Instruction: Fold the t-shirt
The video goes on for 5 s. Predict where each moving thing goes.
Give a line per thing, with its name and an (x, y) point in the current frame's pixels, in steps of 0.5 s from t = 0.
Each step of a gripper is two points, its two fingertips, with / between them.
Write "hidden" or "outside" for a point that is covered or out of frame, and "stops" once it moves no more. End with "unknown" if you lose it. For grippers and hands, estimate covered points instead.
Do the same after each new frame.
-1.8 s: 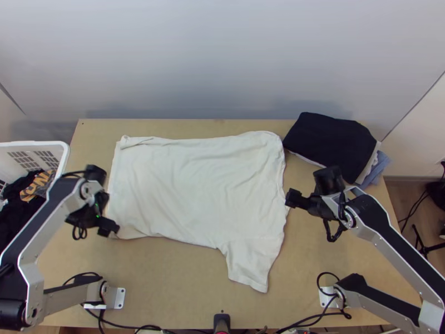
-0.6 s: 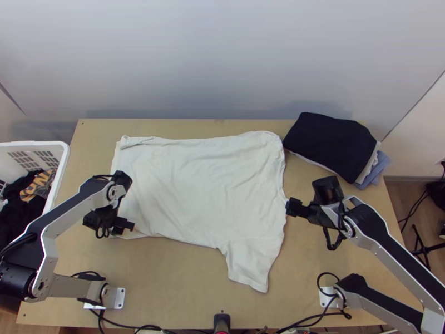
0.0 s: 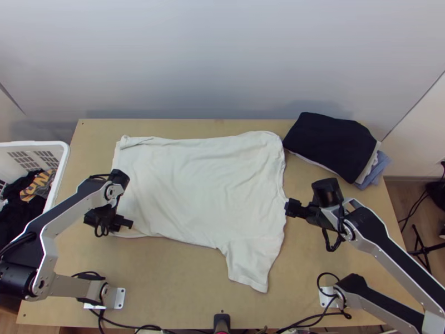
white t-shirt: (205, 195) (205, 195) (205, 195) (205, 195) (205, 195) (205, 191) (198, 152) (195, 81) (219, 108) (196, 200) (208, 188)
robot's left gripper: (96, 228)/(107, 231) (101, 224)/(110, 226) (110, 221)/(110, 221) (109, 220)/(109, 220) (110, 220)/(110, 220) (109, 216)/(109, 216) (89, 142)/(89, 142) (22, 53)/(22, 53) outside (16, 117)/(16, 117) (97, 142)/(97, 142)
robot's right gripper: (284, 207)/(305, 213) (284, 208)/(305, 214) (283, 213)/(303, 219) (275, 229)/(294, 235) (273, 239)/(288, 242) (279, 234)/(280, 234) (289, 135)/(289, 135) (337, 24)/(337, 24) outside (368, 115)/(369, 115) (311, 136)/(312, 136)

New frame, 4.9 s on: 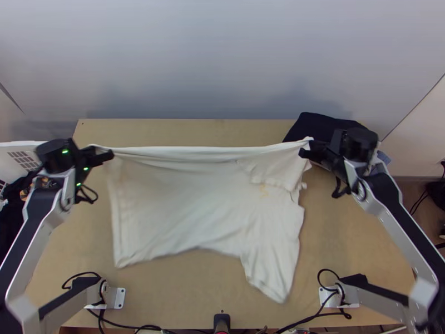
white t-shirt: (209, 205) (206, 119) (218, 129) (208, 195) (208, 233) (213, 235) (216, 216) (217, 212) (217, 213) (217, 219) (217, 220)
robot's left gripper: (93, 146)/(93, 146) (62, 78)/(62, 78) outside outside (94, 177)/(94, 177) (122, 166)/(122, 166) (123, 149)/(123, 149) (125, 149)/(125, 149) (121, 163)/(121, 163) (117, 173)/(117, 173) (124, 187)/(124, 187)
robot's right gripper: (310, 140)/(310, 140) (351, 68)/(351, 68) outside (444, 128)/(444, 128) (308, 166)/(308, 166) (293, 160)/(294, 160) (295, 140)/(295, 140) (294, 141)/(294, 141) (297, 160)/(298, 160) (299, 180)/(300, 180) (299, 191)/(299, 191)

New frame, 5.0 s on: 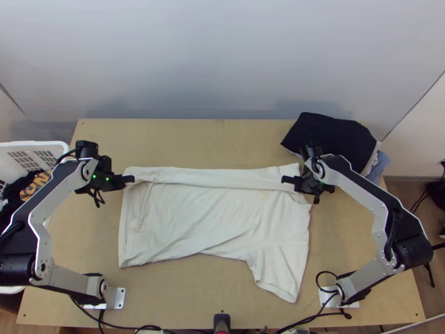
robot's left gripper: (124, 187)/(124, 187) (121, 186)/(121, 186) (118, 195)/(135, 194) (114, 196)/(135, 196) (110, 202)/(132, 203) (109, 213)/(132, 219) (104, 226)/(125, 238) (104, 249)/(120, 266) (115, 253)/(129, 269) (123, 262)/(125, 266) (122, 259)/(122, 259)
robot's right gripper: (299, 191)/(299, 191) (302, 193)/(302, 193) (299, 187)/(310, 190) (296, 216)/(321, 224) (304, 245)/(314, 247) (302, 250)/(314, 252) (303, 254)/(310, 255) (304, 255)/(305, 255) (304, 254)/(304, 254) stops

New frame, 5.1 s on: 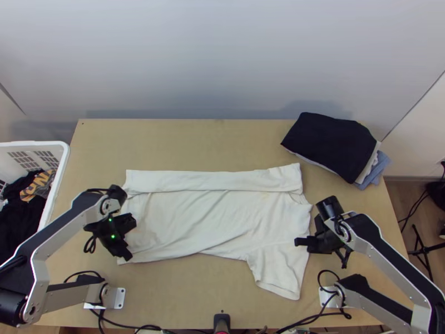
white t-shirt: (217, 221) (217, 219) (218, 217) (218, 213) (216, 205) (214, 193) (214, 189) stops
robot's left gripper: (121, 257)/(121, 257) (114, 250)/(114, 250) (111, 249)/(111, 249) (114, 226)/(114, 226) (114, 209)/(114, 209) (119, 178)/(119, 178) (120, 165)/(120, 165) (117, 174)/(128, 176) (112, 179)/(130, 180) (123, 192)/(137, 191) (136, 192)/(150, 192)
robot's right gripper: (307, 251)/(308, 251) (312, 246)/(312, 246) (318, 238)/(318, 238) (318, 226)/(318, 226) (315, 208)/(315, 208) (310, 177)/(310, 177) (304, 161)/(304, 161) (295, 155)/(310, 157) (295, 152)/(321, 158) (296, 152)/(316, 166) (301, 150)/(318, 166)

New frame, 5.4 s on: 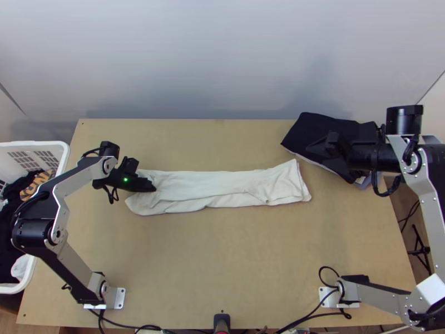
white t-shirt: (217, 189) (187, 186) (181, 184) (201, 182) (209, 181) (215, 183) (216, 183) (216, 183) (215, 180) (243, 160) (294, 125)
robot's left gripper: (153, 194)/(154, 194) (103, 183)/(104, 183) (141, 171)/(143, 171) (190, 170)/(191, 170) (214, 170)/(215, 170) (228, 155)/(246, 161) (209, 139)/(228, 143) (189, 134)/(210, 138) (184, 135)/(206, 138) (179, 134)/(201, 137) (177, 135)/(199, 137)
robot's right gripper: (305, 147)/(322, 163) (307, 150)/(325, 167) (306, 154)/(323, 170) (304, 153)/(321, 169) (299, 159)/(317, 174) (285, 170)/(303, 183) (257, 176)/(275, 184) (243, 178)/(261, 184) (220, 178)/(238, 182) (246, 151)/(248, 152) (303, 100)/(305, 102)

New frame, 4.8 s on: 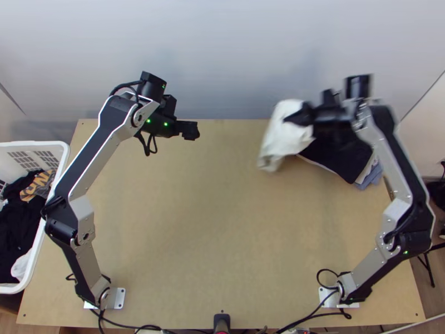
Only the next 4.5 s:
white t-shirt: (285, 134) (308, 112) (324, 110) (335, 121) (339, 129) (338, 136) (340, 137) (343, 137) (345, 138) (346, 138)
robot's left gripper: (177, 134)/(199, 136) (175, 134)/(197, 136) (171, 132)/(193, 134) (173, 130)/(195, 131) (176, 129)/(198, 131) (176, 128)/(198, 130) (175, 125)/(198, 128) (174, 125)/(196, 128) (173, 124)/(195, 127) (171, 122)/(193, 125)
robot's right gripper: (282, 120)/(283, 122) (316, 88)/(317, 89) (333, 91)/(334, 92) (355, 110)/(356, 112) (381, 125)/(400, 136) (389, 104)/(425, 106) (361, 125)/(388, 130) (365, 132)/(388, 141) (397, 98)/(424, 109) (349, 87)/(377, 93)

